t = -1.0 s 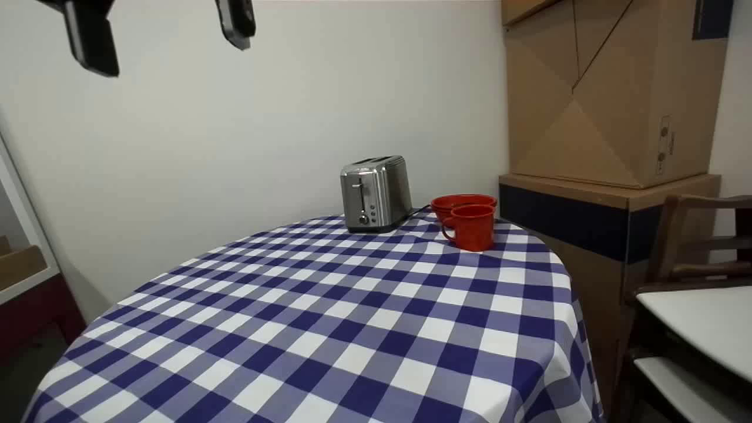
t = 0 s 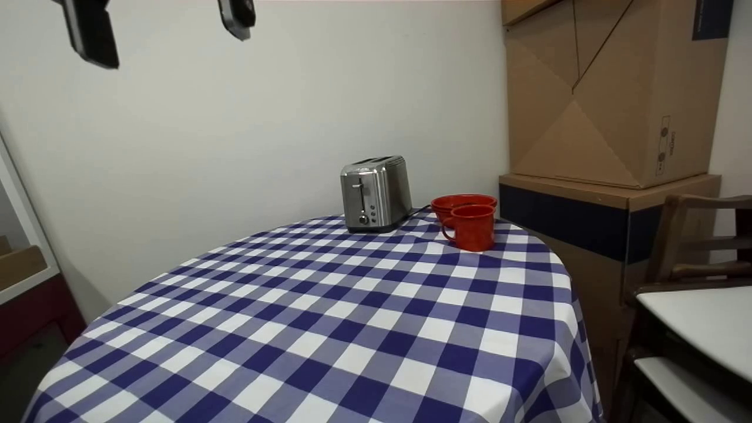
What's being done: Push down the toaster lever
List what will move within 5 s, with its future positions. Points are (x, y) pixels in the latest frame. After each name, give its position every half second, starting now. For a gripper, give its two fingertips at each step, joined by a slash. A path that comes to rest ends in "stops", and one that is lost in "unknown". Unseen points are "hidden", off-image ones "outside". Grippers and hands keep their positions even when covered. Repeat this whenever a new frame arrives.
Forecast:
gripper: (243, 32)/(116, 63) outside outside outside outside outside (391, 37)/(331, 61) (399, 95)/(352, 110) (401, 112)/(359, 123) (390, 135)/(352, 143) (377, 152)/(343, 160)

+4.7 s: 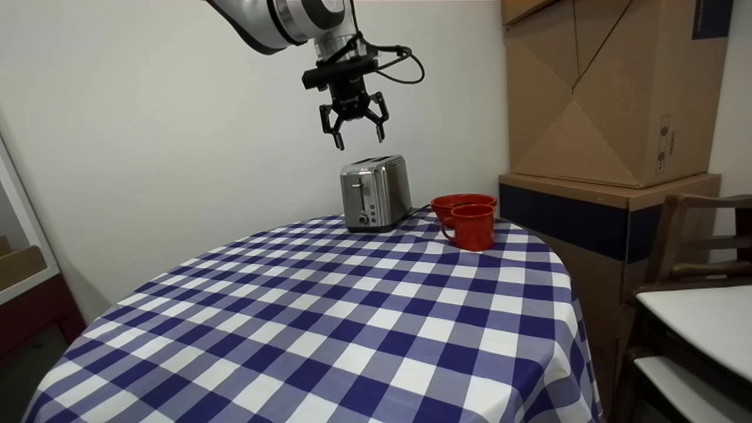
black toaster lever: (357, 186) (357, 186) (357, 186) (357, 186) (357, 186) (359, 198) (361, 210) stops
gripper: (382, 143)/(346, 150) (377, 163)/(345, 171) (378, 178)/(362, 182) (371, 175)/(371, 175) (363, 182)/(363, 182) (362, 194)/(361, 194) (363, 210)/(363, 210) (366, 212)/(361, 212) (376, 190)/(350, 191) (387, 182)/(344, 185) (392, 167)/(349, 178)

